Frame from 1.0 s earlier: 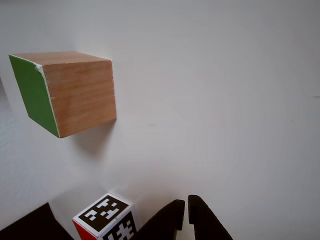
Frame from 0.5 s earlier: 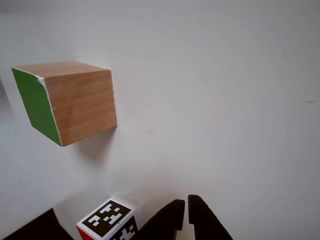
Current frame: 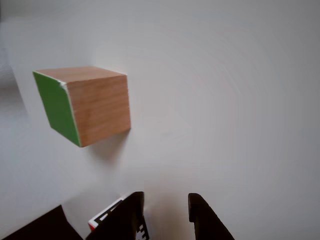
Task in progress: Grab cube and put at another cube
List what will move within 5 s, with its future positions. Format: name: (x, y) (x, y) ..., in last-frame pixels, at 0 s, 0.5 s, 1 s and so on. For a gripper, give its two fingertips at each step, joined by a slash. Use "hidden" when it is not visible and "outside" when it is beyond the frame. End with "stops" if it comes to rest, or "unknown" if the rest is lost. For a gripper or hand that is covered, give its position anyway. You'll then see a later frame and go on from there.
wooden cube with green top: (85, 103) (138, 88) (135, 106) (134, 135) (130, 174) (125, 206) (129, 206) (133, 206) (135, 206) (135, 206) (134, 204)
black robot gripper: (141, 193)/(191, 194) (98, 192)/(192, 193) (70, 196)/(192, 192) (52, 200)/(192, 192) (52, 200)/(192, 192) (51, 201)/(193, 193) (59, 199)/(193, 193) (66, 197)/(193, 193) stops

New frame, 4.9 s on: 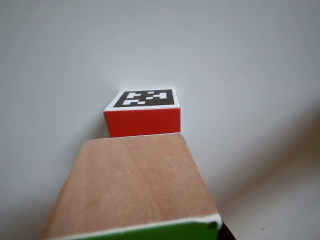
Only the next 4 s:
wooden cube with green top: (135, 206) (128, 197) (120, 188) (126, 142) (183, 136) (194, 181) (142, 239) hidden hidden
black robot gripper: (70, 196)/(193, 193) (57, 199)/(193, 192) (45, 202)/(193, 191) (33, 205)/(193, 192) (72, 198)/(192, 193) (130, 196)/(191, 195) (181, 201)/(191, 196) stops

